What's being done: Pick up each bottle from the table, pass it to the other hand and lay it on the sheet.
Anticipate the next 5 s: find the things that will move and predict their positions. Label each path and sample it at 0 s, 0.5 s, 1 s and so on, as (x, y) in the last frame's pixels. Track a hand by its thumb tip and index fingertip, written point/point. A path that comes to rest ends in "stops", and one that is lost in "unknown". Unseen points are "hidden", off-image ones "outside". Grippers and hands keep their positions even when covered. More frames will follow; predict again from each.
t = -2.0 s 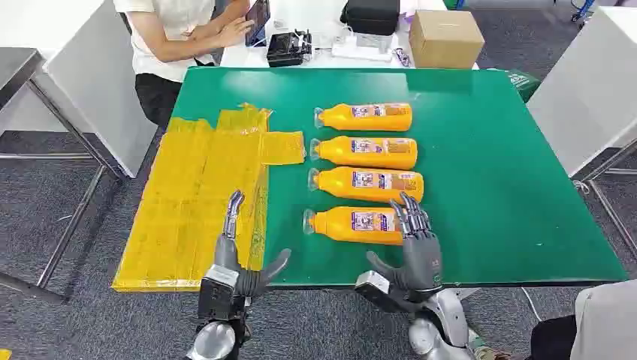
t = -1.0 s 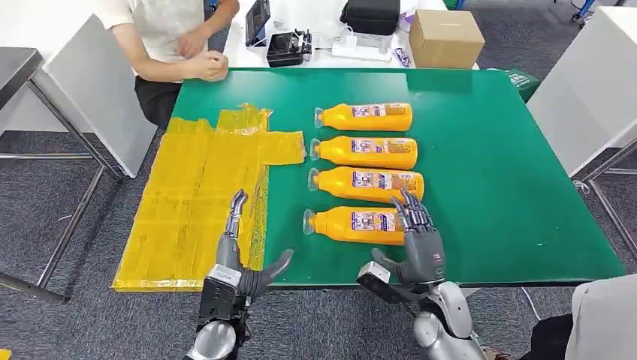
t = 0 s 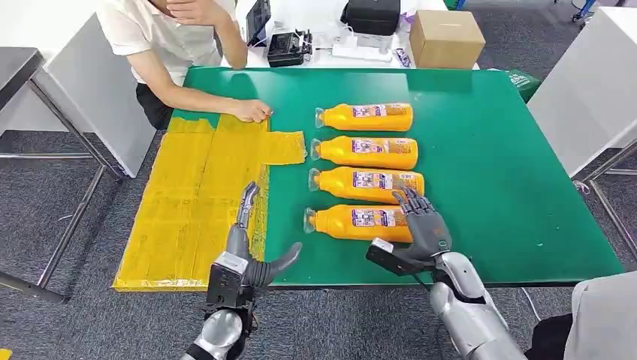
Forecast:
orange detergent bottle: (363, 223) (363, 219) (363, 212) (348, 211) (312, 207) (292, 203) (308, 207) (296, 215) (284, 223) (271, 220) (203, 208)
left robot hand: (300, 245)/(255, 183) (300, 243)/(255, 182) (301, 242)/(255, 182) (287, 246)/(242, 192) (262, 256)/(220, 214) (273, 258)/(242, 213) (300, 235)/(264, 202) (301, 233)/(260, 211) (298, 230)/(256, 219) (290, 219)/(250, 209) (235, 205)/(178, 210)
right robot hand: (383, 244)/(395, 193) (383, 238)/(393, 195) (385, 234)/(390, 199) (370, 237)/(377, 200) (333, 242)/(343, 198) (315, 241)/(327, 193) (328, 246)/(341, 199) (320, 251)/(329, 205) (310, 256)/(317, 209) (298, 261)/(307, 208) (310, 284)/(315, 221)
human hand (seated person) on the right: (180, 4)/(167, 1) (180, 6)/(167, 0) (183, 8)/(169, 0) (190, 9)/(181, 0) (192, 8)/(191, 0) stops

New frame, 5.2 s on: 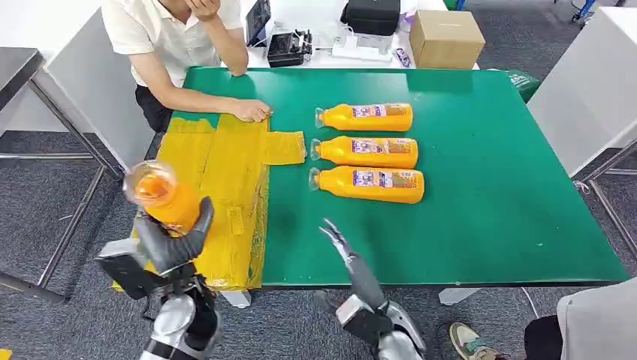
orange detergent bottle: (171, 202) (191, 203) (216, 206) (228, 211) (229, 210) (231, 210) (231, 210) (230, 210) (232, 171) (234, 122) (234, 108)
orange detergent bottle: (368, 185) (368, 185) (368, 185) (369, 185) (370, 185) (371, 185) (376, 191) (386, 205) (390, 205) (392, 202) (366, 201)
left robot hand: (208, 199)/(142, 212) (210, 216)/(201, 175) (231, 213)/(232, 180) (241, 218)/(238, 183) (250, 217)/(222, 174) (260, 216)/(206, 165) (271, 217)/(203, 161) (283, 223)/(220, 164) (293, 228)/(239, 170) (303, 233)/(257, 177) (301, 239)/(266, 192)
right robot hand: (317, 295)/(320, 228) (340, 288)/(330, 225) (337, 281)/(325, 221) (343, 273)/(338, 217) (356, 266)/(358, 211) (368, 260)/(377, 205) (380, 249)/(393, 197) (393, 234)/(404, 185) (402, 232)/(410, 188) (411, 233)/(414, 195) (376, 245)/(387, 202)
human hand (seated person) on the left: (263, 105)/(271, 113) (265, 105)/(274, 113) (264, 106)/(273, 115) (272, 115)/(280, 124) (292, 133)/(299, 145) (312, 152)/(318, 165) (328, 169)/(335, 182) (338, 182)/(349, 194) (309, 150)/(315, 166) (270, 107)/(269, 127) (269, 133)/(265, 146)
human hand (seated person) on the right: (192, 8)/(192, 0) (194, 11)/(198, 1) (198, 17)/(206, 3) (205, 18)/(214, 4) (214, 17)/(225, 4) (223, 17)/(236, 3) (229, 18)/(244, 4) (231, 21)/(247, 7) (225, 22)/(239, 9) (216, 23)/(228, 10) (211, 21)/(223, 8)
human hand with red bead bracelet: outside (558, 122)/(535, 128) (554, 132)/(534, 138) (579, 129)/(562, 137) outside outside outside (635, 80)/(614, 74) outside outside outside

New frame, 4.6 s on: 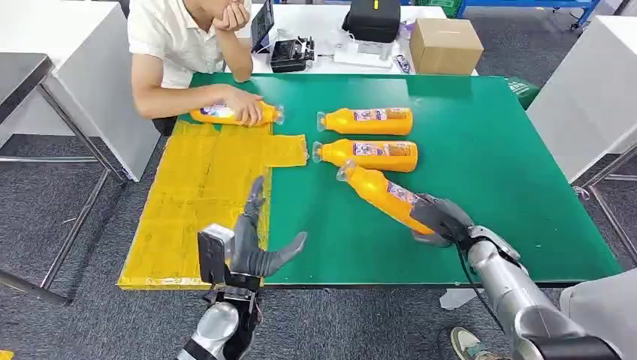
orange detergent bottle: (392, 201) (359, 201) (294, 215) (284, 218) (278, 216) (193, 190) (189, 173) (232, 203) (234, 202) (237, 202) (240, 201)
left robot hand: (305, 234)/(261, 178) (300, 241)/(267, 195) (317, 246)/(273, 219) (321, 245)/(269, 224) (315, 240)/(262, 221) (235, 195)/(191, 199) (211, 192)/(162, 161) (234, 213)/(229, 181) (237, 212)/(234, 180) (245, 198)/(238, 151) (237, 189)/(212, 136)
right robot hand: (413, 234)/(415, 196) (367, 248)/(380, 204) (308, 269)/(321, 213) (301, 272)/(315, 218) (295, 271)/(298, 204) (317, 298)/(301, 241) (307, 301)/(291, 244) (294, 286)/(278, 232) (292, 284)/(276, 232) (300, 284)/(286, 230) (328, 271)/(328, 217)
human hand (seated person) on the left: (262, 98)/(260, 119) (271, 142)/(266, 153) (274, 141)/(271, 150) (274, 140)/(270, 150) (273, 140)/(270, 150) (275, 140)/(271, 150) (275, 140)/(271, 150) (273, 139)/(269, 149) (273, 139)/(269, 149) (273, 139)/(268, 149) (298, 140)/(294, 153)
human hand with red bead bracelet: outside outside outside outside outside outside (559, 129)/(532, 141) (532, 125)/(506, 137) (635, 60)/(619, 66) outside outside

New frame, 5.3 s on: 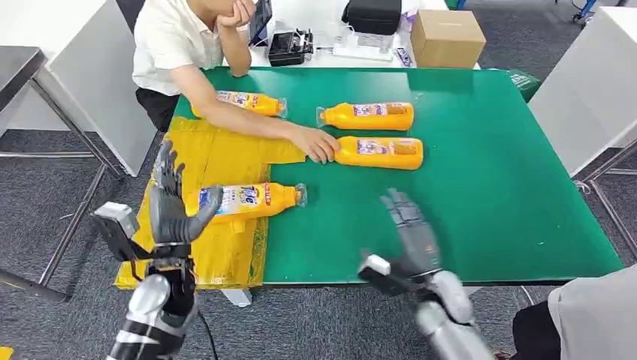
orange detergent bottle: (241, 201) (241, 201) (241, 201) (241, 201) (232, 178) (234, 132) (232, 125) stops
orange detergent bottle: (372, 152) (385, 205) (388, 202) (386, 202) (386, 201) (384, 204) (323, 216) (288, 225) (280, 228) stops
left robot hand: (218, 188)/(168, 141) (232, 211)/(165, 155) (247, 213)/(183, 153) (260, 214)/(198, 148) (262, 214)/(201, 148) (264, 213)/(205, 148) (272, 243)/(235, 192) (276, 256)/(243, 218) (278, 257)/(239, 224) (274, 266)/(241, 217) (269, 282)/(243, 206)
right robot hand: (362, 254)/(382, 197) (406, 229)/(427, 170) (408, 221)/(425, 177) (410, 224)/(422, 191) (411, 228)/(420, 195) (411, 237)/(419, 198) (348, 260)/(360, 211) (315, 273)/(327, 219) (309, 275)/(321, 220) (302, 280)/(317, 227) (292, 288)/(311, 238)
human hand (seated person) on the left: (336, 142)/(333, 159) (343, 188)/(335, 204) (348, 185)/(341, 201) (344, 174)/(340, 192) (265, 169)/(259, 195) (259, 125)/(260, 149) (262, 143)/(258, 158) (262, 150)/(257, 161) stops
human hand with red bead bracelet: outside (622, 48)/(594, 25) (598, 70)/(575, 53) (584, 83)/(568, 68) outside outside outside outside outside outside outside

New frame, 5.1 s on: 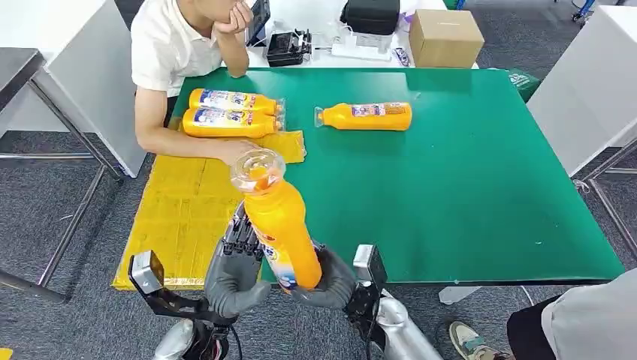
orange detergent bottle: (281, 226) (270, 229) (267, 236) (261, 237) (259, 233) (243, 212) (231, 185) (231, 174) (238, 187) (242, 199) (239, 201)
left robot hand: (268, 285)/(244, 204) (276, 272)/(238, 222) (286, 267)/(240, 232) (279, 262)/(234, 232) (278, 254)/(228, 229) (259, 237)/(217, 196) (228, 209)/(223, 161) (223, 196)/(231, 150) (237, 201)/(243, 166) (246, 208)/(249, 178) (246, 214)/(246, 174)
right robot hand: (290, 289)/(310, 241) (284, 288)/(300, 239) (281, 292)/(296, 240) (275, 292)/(292, 241) (277, 301)/(284, 234) (279, 298)/(281, 231) (286, 304)/(284, 232) (287, 300)/(289, 228) (267, 297)/(274, 225) (252, 300)/(257, 227) (251, 306)/(248, 233)
human hand with red bead bracelet: outside outside outside outside outside outside (625, 105)/(599, 118) (563, 133)/(537, 145) (546, 140)/(520, 152) (551, 132)/(525, 144) (561, 121)/(535, 133)

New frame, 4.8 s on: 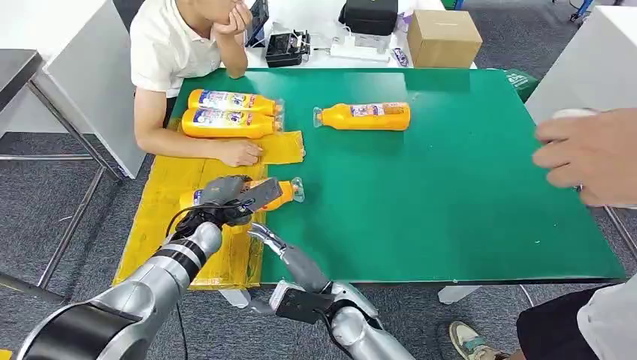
orange detergent bottle: (240, 200) (239, 203) (238, 201) (238, 199) (238, 198) (238, 198) (238, 198) (236, 194) (237, 172) (239, 150) (236, 146)
orange detergent bottle: (365, 117) (365, 117) (365, 117) (365, 117) (371, 129) (380, 173) (382, 200) stops
left robot hand: (244, 210)/(248, 178) (249, 221)/(243, 169) (228, 210)/(201, 163) (207, 198)/(160, 157) (202, 202)/(140, 156) (213, 207)/(147, 154) (228, 203)/(164, 148) (240, 202)/(180, 143) (245, 201)/(187, 142) stops
right robot hand: (252, 304)/(249, 232) (251, 307)/(248, 234) (280, 289)/(294, 220) (310, 272)/(341, 206) (378, 241)/(411, 175) (413, 214)/(441, 158) (402, 214)/(421, 172) (394, 218)/(409, 180) (395, 216)/(412, 178) (399, 217)/(415, 179) (401, 221)/(415, 185)
human hand (seated person) on the left: (262, 148)/(257, 159) (263, 148)/(258, 159) (276, 131)/(274, 142) (290, 114)/(290, 125) (330, 116)/(320, 134) (357, 157)/(338, 177) (360, 170)/(347, 186) (297, 177)/(288, 194) (252, 171)/(248, 188) (248, 162)/(248, 177) (245, 180)/(242, 190)
human hand with red bead bracelet: (561, 121)/(535, 133) outside outside outside outside (633, 65)/(600, 48) (621, 72)/(588, 55) (589, 75)/(564, 55) (562, 91)/(544, 68) (548, 109)/(533, 88) (539, 116)/(524, 97)

